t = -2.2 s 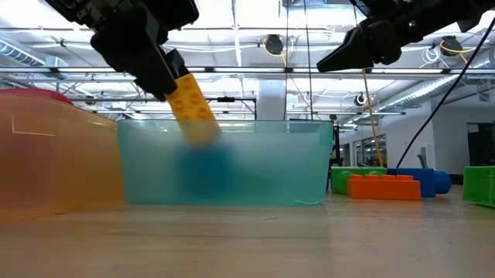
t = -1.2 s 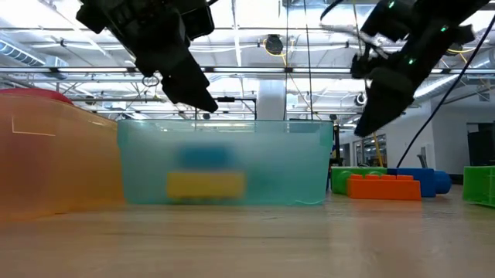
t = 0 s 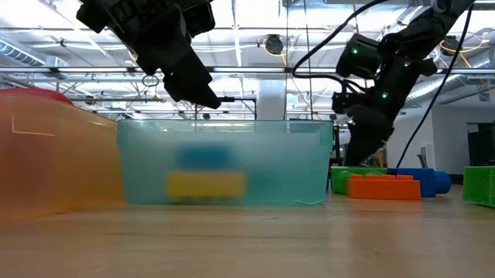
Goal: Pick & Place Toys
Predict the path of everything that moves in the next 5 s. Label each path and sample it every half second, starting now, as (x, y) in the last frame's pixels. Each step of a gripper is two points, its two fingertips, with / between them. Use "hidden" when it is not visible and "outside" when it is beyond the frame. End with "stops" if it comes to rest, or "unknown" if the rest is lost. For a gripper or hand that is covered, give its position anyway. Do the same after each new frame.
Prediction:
robot's left gripper: (220, 107)/(211, 85) (221, 106)/(212, 84) (221, 106)/(212, 84) (220, 106)/(211, 84) (221, 106)/(212, 84) (221, 106)/(212, 84) (220, 107)/(211, 85) (221, 107)/(212, 86) (221, 106)/(213, 85) (223, 105)/(215, 83) (235, 94)/(234, 71)
robot's right gripper: (350, 161)/(354, 161) (358, 158)/(360, 160) (363, 169)/(356, 167) (360, 165)/(353, 158) (349, 164)/(353, 164) (350, 177)/(351, 174) (354, 156)/(349, 154) (364, 168)/(356, 164) (364, 175)/(356, 171) (362, 174)/(356, 172) (355, 159)/(351, 157)

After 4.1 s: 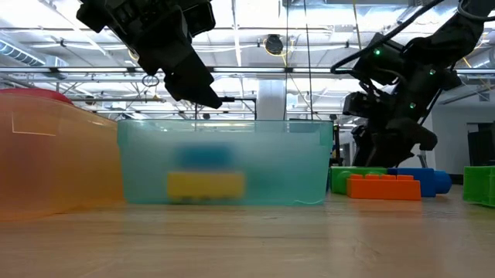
dark green brick: hidden hidden hidden (315, 90) (298, 76) (294, 75) (283, 80) (265, 86) (244, 102) hidden hidden
robot's left gripper: (221, 106)/(213, 85) (226, 101)/(218, 79) (243, 85)/(247, 60) (256, 71)/(270, 47) (272, 80)/(287, 56) (292, 86)/(309, 61) (296, 83)/(312, 62) (293, 84)/(298, 77) (240, 115)/(238, 106) (240, 146)/(238, 124) (251, 134)/(254, 106)
robot's right gripper: (363, 174)/(355, 171) (362, 173)/(357, 172) (352, 150)/(348, 147) (327, 92)/(325, 87) (310, 82)/(308, 76) (308, 82)/(306, 75) (308, 84)/(307, 77) (308, 79)/(307, 70) (320, 59)/(320, 55) (318, 96)/(318, 99) (307, 151)/(311, 150)

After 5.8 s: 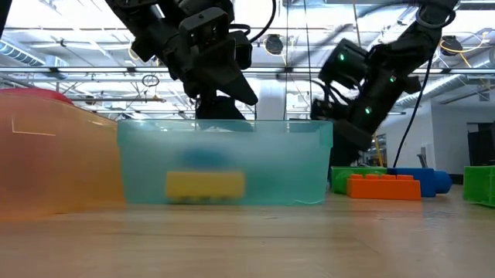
dark blue brick: hidden hidden hidden hidden hidden (299, 79) (288, 80) (277, 78) (254, 91) (230, 140) (271, 184)
robot's left gripper: (252, 133)/(255, 105) (252, 133)/(255, 105) (253, 133)/(256, 104) (276, 109)/(286, 80) (284, 89)/(300, 62) (288, 83)/(304, 55) (290, 83)/(299, 67) (289, 79)/(293, 70) (253, 86)/(253, 75) (238, 136)/(234, 127) (253, 136)/(255, 123)
robot's right gripper: (324, 177)/(326, 175) (317, 175)/(317, 172) (319, 176)/(317, 174) (334, 138)/(333, 135) (327, 100)/(323, 96) (309, 94)/(306, 89) (300, 91)/(298, 85) (301, 86)/(298, 79) (321, 56)/(319, 53) (324, 70)/(325, 68) (346, 115)/(355, 114)

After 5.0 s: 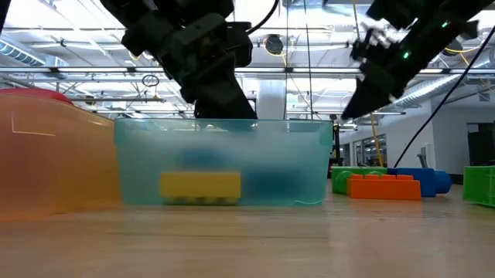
small green brick: hidden hidden hidden hidden (319, 92) (293, 83) (285, 83) (283, 89) (253, 111) (234, 124) hidden
robot's left gripper: (253, 136)/(255, 123) (254, 136)/(258, 122) (254, 136)/(258, 123) (286, 97)/(292, 81) (285, 89)/(297, 72) (284, 90)/(298, 70) (284, 90)/(296, 74) (282, 88)/(287, 81) (249, 94)/(251, 87) (242, 137)/(243, 130) (251, 142)/(258, 122)
robot's right gripper: (346, 115)/(355, 114) (352, 165)/(362, 163) (354, 172)/(360, 171) (344, 148)/(345, 147) (325, 95)/(322, 92) (298, 91)/(296, 86) (291, 89)/(290, 84) (294, 87)/(292, 82) (318, 65)/(316, 63) (337, 83)/(338, 85) (383, 135)/(393, 132)

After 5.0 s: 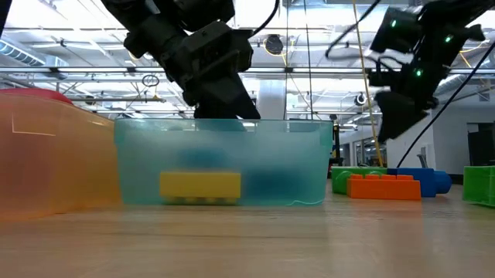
white brick: hidden hidden hidden hidden hidden hidden (369, 153) (341, 116) (312, 103) (299, 101) (300, 101)
robot's left gripper: (251, 142)/(258, 122) (254, 140)/(262, 117) (255, 139)/(263, 117) (255, 139)/(263, 118) (255, 139)/(263, 118) (255, 139)/(263, 118) (268, 125)/(276, 102) (282, 99)/(296, 82) (284, 94)/(300, 75) (286, 104)/(303, 91) (294, 95)/(299, 90)
robot's right gripper: (383, 135)/(393, 132) (402, 163)/(410, 160) (400, 171)/(405, 167) (344, 150)/(348, 149) (379, 173)/(385, 171) (390, 175)/(392, 174) (362, 147)/(362, 147) (338, 116)/(337, 116) (307, 106)/(307, 106) (299, 107)/(298, 107) (299, 107)/(298, 107)

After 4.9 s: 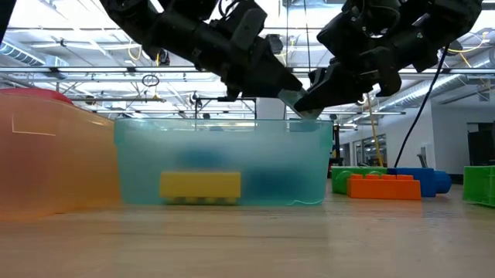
white brick: (300, 101) (298, 99) (269, 94) (226, 135) (212, 159) stops
small yellow block: hidden hidden hidden hidden hidden hidden hidden (360, 161) (340, 125) (326, 87) (300, 83)
robot's left gripper: (294, 94)/(301, 87) (294, 91)/(296, 89) (266, 82)/(267, 80) (230, 127)/(229, 123) (240, 130)/(243, 119) (247, 124)/(250, 111) (247, 124)/(250, 111) (260, 110)/(265, 94) (262, 107)/(266, 92) (278, 80)/(290, 66) (281, 75)/(293, 59)
robot's right gripper: (299, 107)/(298, 107) (298, 105)/(297, 105) (319, 72)/(310, 78) (332, 67)/(322, 75) (362, 133)/(364, 131) (376, 167)/(380, 166) (381, 169)/(381, 168) (371, 160)/(370, 159) (348, 121)/(345, 121) (336, 88)/(331, 90) (310, 87)/(306, 88)

